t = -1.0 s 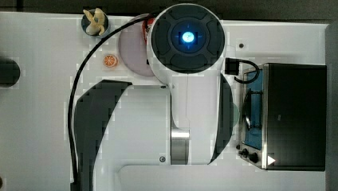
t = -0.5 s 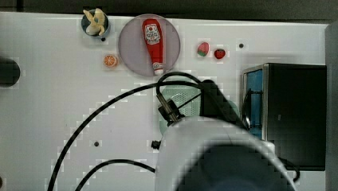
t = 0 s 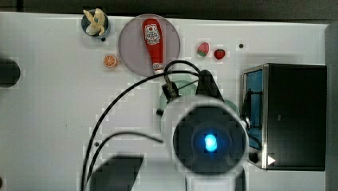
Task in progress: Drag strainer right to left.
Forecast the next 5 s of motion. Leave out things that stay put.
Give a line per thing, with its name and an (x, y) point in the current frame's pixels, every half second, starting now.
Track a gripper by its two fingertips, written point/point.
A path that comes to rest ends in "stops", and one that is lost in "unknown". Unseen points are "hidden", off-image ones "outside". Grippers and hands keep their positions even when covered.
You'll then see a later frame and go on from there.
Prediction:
green oval strainer: (182, 113) (182, 113) (182, 113) (180, 113) (172, 113) (152, 111) (127, 113) (104, 117) (92, 116) (76, 113) (68, 113)
gripper: (187, 129)/(171, 96) (178, 127)/(172, 103) (174, 128)/(171, 106) (164, 129)/(162, 108) (156, 129)/(155, 107) (134, 124)/(133, 103) (114, 125)/(111, 105) (95, 129)/(93, 108) (74, 126)/(75, 105) (59, 127)/(60, 105) (53, 126)/(54, 104)

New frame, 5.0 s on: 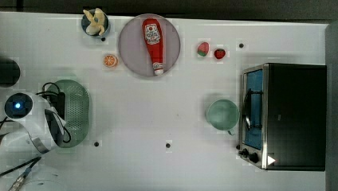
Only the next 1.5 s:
gripper: (54, 127)/(55, 105) (75, 132)/(68, 111) (132, 92)/(107, 61) (280, 134)/(264, 96)

